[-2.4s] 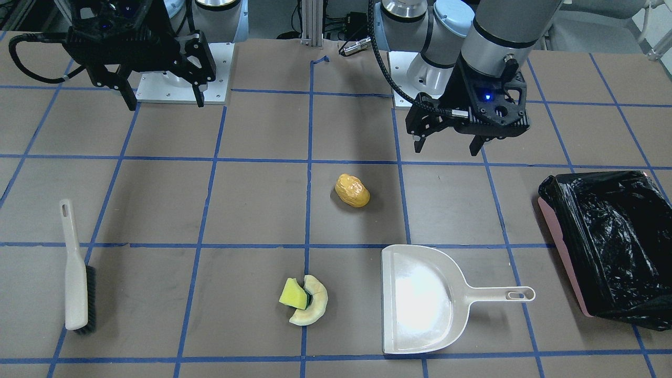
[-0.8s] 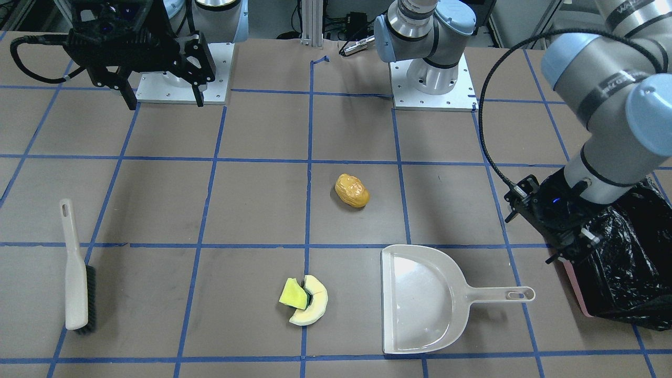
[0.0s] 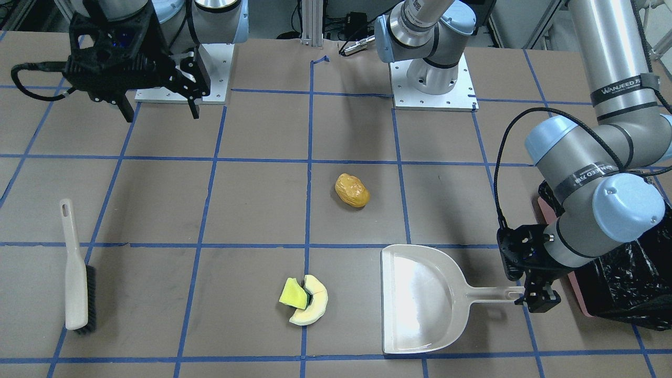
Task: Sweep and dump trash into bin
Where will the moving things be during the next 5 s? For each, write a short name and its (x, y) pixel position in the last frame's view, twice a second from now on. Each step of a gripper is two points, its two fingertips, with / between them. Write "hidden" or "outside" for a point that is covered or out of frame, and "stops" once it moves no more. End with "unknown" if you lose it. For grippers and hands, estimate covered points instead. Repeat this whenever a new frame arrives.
white hand brush with black bristles: (77, 275) (77, 275) (77, 275) (80, 275) (86, 275) (92, 275) (125, 280) (169, 286) (213, 293) (271, 295) (329, 295)
white plastic dustpan: (433, 298) (433, 298) (433, 298) (430, 299) (425, 300) (420, 301) stops
yellow-green sponge piece: (294, 294) (294, 294) (294, 294) (294, 294) (294, 294) (294, 294) (294, 294) (294, 294) (294, 294) (331, 292) (372, 290)
pale curved melon slice: (312, 301) (312, 301) (312, 301) (312, 301) (312, 301) (312, 301) (312, 301) (312, 301) (312, 301) (345, 301) (381, 301)
robot's left gripper: (515, 301)/(504, 259) (516, 312)/(505, 271) (511, 315)/(498, 277) (502, 305)/(497, 288) (497, 304)/(492, 289) (489, 302)/(485, 287) stops
robot's right gripper: (195, 115)/(134, 118) (135, 177)/(78, 191) (87, 211)/(39, 232) (86, 206)/(49, 225) (86, 211)/(54, 228) (77, 218)/(64, 225) (75, 217)/(61, 221) (150, 223)/(137, 224) (225, 223)/(213, 223) (285, 228)/(273, 228) (356, 231)/(345, 232)

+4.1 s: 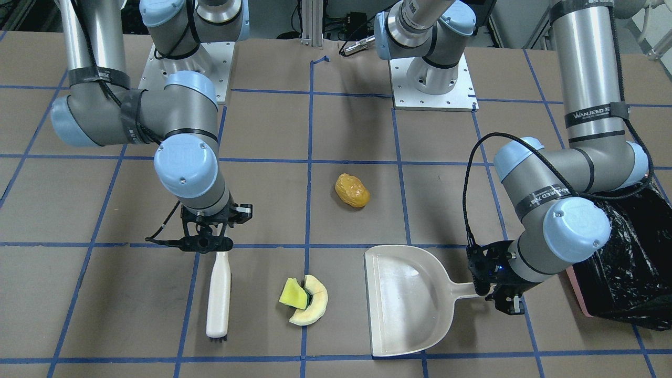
white hand brush with black bristles: (218, 294) (277, 295) (336, 295) (395, 296) (350, 250) (298, 201) (274, 165) (292, 149) (325, 173) (371, 198) (393, 210)
white plastic dustpan: (418, 298) (418, 298) (418, 298) (418, 298) (427, 277) (436, 255) (438, 234) (427, 216) stops
orange-brown potato: (352, 190) (352, 190) (352, 190) (352, 190) (352, 190) (352, 190) (352, 190) (352, 190) (359, 195) (393, 216) (419, 236)
yellow-green sponge piece: (294, 294) (335, 292) (377, 290) (418, 288) (429, 268) (437, 247) (438, 227) (427, 209) (426, 207) (426, 210) (428, 216)
pale curved melon slice: (312, 301) (349, 301) (386, 301) (422, 301) (434, 282) (443, 260) (444, 240) (434, 223) stops
robot's left gripper: (486, 298)/(482, 284) (486, 299)/(482, 284) (485, 299)/(482, 284) (485, 299)/(482, 284) (490, 295)/(487, 280) (498, 268)/(496, 254) (507, 235)/(504, 222) (490, 217)/(488, 204) stops
robot's right gripper: (231, 223)/(219, 223) (292, 229)/(281, 229) (364, 230)/(353, 232) (393, 223)/(382, 225) (349, 198)/(337, 198) (305, 140)/(294, 139) (296, 109)/(286, 105) (317, 105)/(308, 102) (343, 121)/(334, 118) (384, 151)/(374, 149) (406, 160)/(395, 160)

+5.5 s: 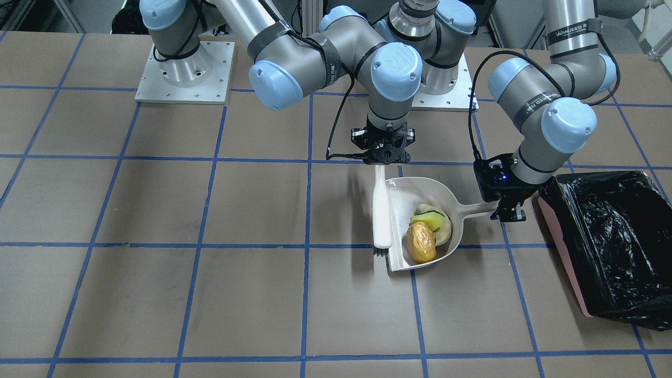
white hand brush with black bristles: (381, 208) (265, 252) (150, 284) (61, 289) stops
white plastic dustpan: (429, 222) (466, 227) (524, 226) (614, 209) (653, 194) (653, 203) (653, 212) (637, 224) (581, 245) (525, 265) (493, 279)
orange-brown potato: (421, 242) (466, 249) (534, 248) (625, 232) hidden hidden hidden (625, 293) stops
yellow-green sponge piece: (428, 220) (468, 224) (527, 220) (618, 203) (664, 199) (647, 220) (629, 240) (617, 255) (618, 256) (620, 257) hidden
pale curved melon slice: (438, 224) (475, 226) (531, 219) (617, 198) (667, 187) hidden hidden hidden hidden hidden hidden
robot's left gripper: (491, 218)/(487, 206) (509, 223)/(503, 211) (594, 208)/(585, 196) outside/(660, 165) outside outside outside outside outside (617, 274)/(609, 258) (552, 310)/(548, 294)
robot's right gripper: (383, 154)/(373, 154) (303, 191)/(291, 189) (163, 222)/(150, 221) (82, 229)/(69, 228) (83, 230)/(71, 230) (89, 231)/(76, 231) (83, 238)/(42, 238) (75, 201)/(20, 202) (117, 155)/(61, 153) (142, 134)/(86, 132) (143, 128)/(86, 126)

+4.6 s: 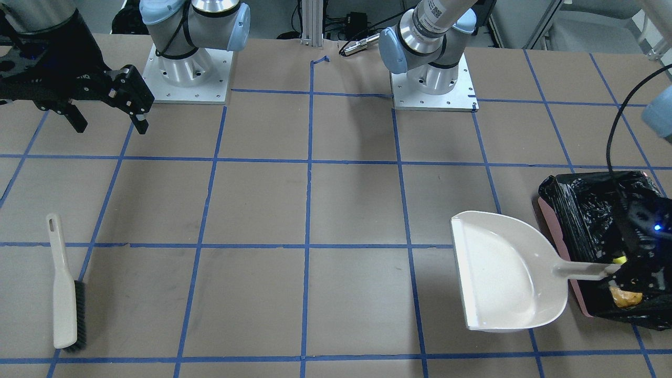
white plastic dustpan: (512, 270) (487, 281) (463, 293) (438, 305) stops
robot's left gripper: (596, 286)/(590, 270) (538, 314)/(535, 298) (516, 315)/(513, 299) (509, 312)/(506, 296) (512, 318)/(502, 282) (534, 289)/(508, 245) (525, 234)/(484, 199) (495, 191)/(446, 172) (467, 153)/(415, 144) (468, 139)/(417, 136) (470, 135)/(419, 135)

